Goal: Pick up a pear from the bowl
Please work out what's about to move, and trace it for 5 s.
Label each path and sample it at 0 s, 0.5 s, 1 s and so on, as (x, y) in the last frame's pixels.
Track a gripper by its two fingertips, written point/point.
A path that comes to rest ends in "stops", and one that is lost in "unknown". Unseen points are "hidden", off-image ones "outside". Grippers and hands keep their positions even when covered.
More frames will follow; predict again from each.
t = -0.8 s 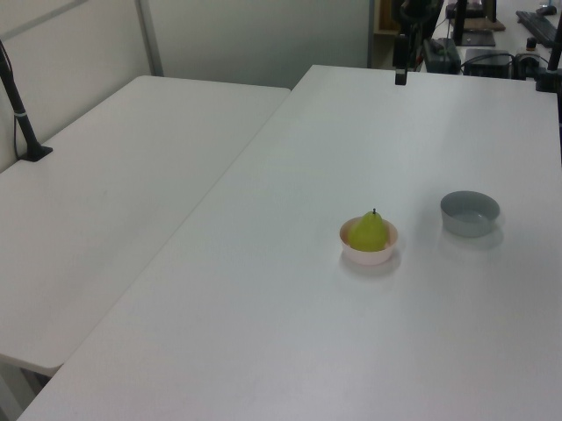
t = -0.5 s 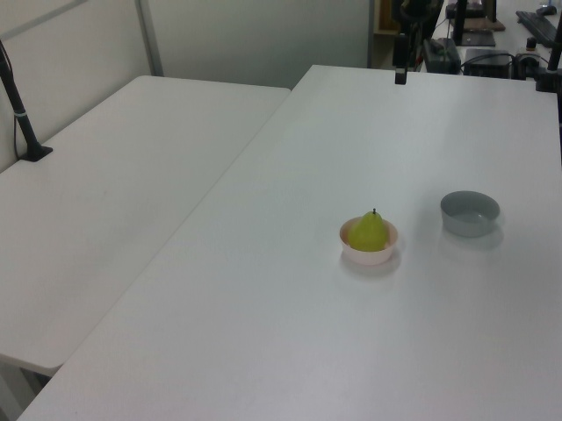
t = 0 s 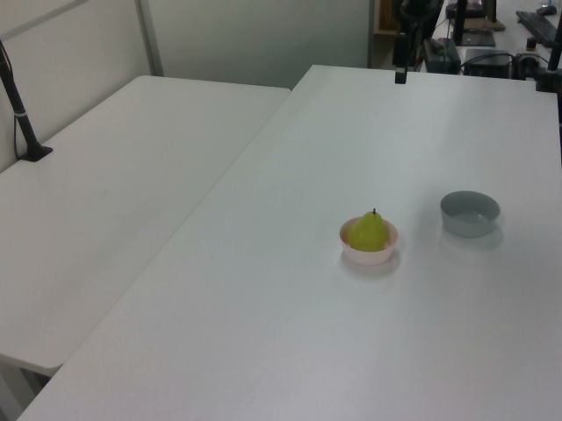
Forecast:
gripper: (409, 67)/(400, 83) (410, 65)/(401, 81) (415, 66)/(408, 82) (408, 68)/(404, 84) (395, 106)/(394, 126) (386, 153)/(386, 177) (377, 188)/(379, 215) (373, 204)/(376, 233) (373, 217)/(376, 247) (369, 223)/(371, 249) (369, 225)/(370, 249)

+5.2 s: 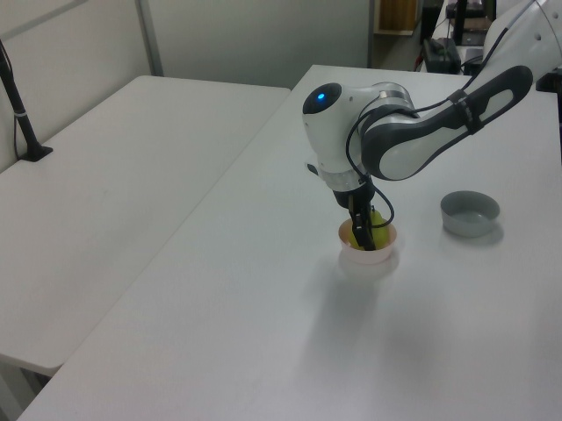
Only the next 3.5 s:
green pear: (368, 231) (370, 187) (385, 126) (393, 106) (387, 119) (381, 160) (385, 177) (387, 183)
gripper: (369, 226)/(370, 249) (370, 180)/(369, 201) (388, 123)/(386, 141) (396, 103)/(393, 119) (391, 117)/(388, 133) (382, 158)/(380, 174) (386, 176)/(387, 193) (386, 174)/(388, 197)

